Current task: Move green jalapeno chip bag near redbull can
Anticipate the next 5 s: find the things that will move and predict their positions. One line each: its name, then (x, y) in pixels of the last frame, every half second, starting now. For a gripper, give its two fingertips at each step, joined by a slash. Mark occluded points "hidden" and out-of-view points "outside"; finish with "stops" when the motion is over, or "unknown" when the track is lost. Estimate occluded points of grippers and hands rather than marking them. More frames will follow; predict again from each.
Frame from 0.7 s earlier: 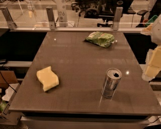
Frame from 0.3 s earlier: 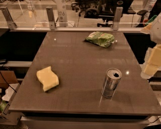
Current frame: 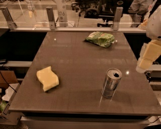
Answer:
green jalapeno chip bag: (100, 39) (100, 39) (100, 39) (100, 39) (100, 39) (100, 39) (100, 39) (100, 39) (101, 40) (101, 41) (104, 43)
robot gripper with yellow fingers: (140, 71)/(138, 27) (133, 60)/(134, 22) (124, 53)/(129, 20) (115, 49)/(122, 22) (108, 49)/(115, 26) (105, 49)/(112, 29) (103, 48)/(110, 31) (102, 47)/(107, 34) (103, 44)/(105, 39) (103, 44)/(105, 40) (107, 46)/(109, 42)

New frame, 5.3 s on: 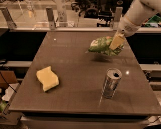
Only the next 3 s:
green jalapeno chip bag: (106, 46) (112, 52) (114, 57) (115, 63) (116, 68) (117, 71) (117, 74)
robot gripper with yellow fingers: (111, 49)/(112, 44) (117, 55)/(119, 49) (121, 61)/(122, 54) (122, 67)/(123, 59) (124, 72)/(124, 64) (125, 77)/(125, 59) (126, 81)/(125, 53)

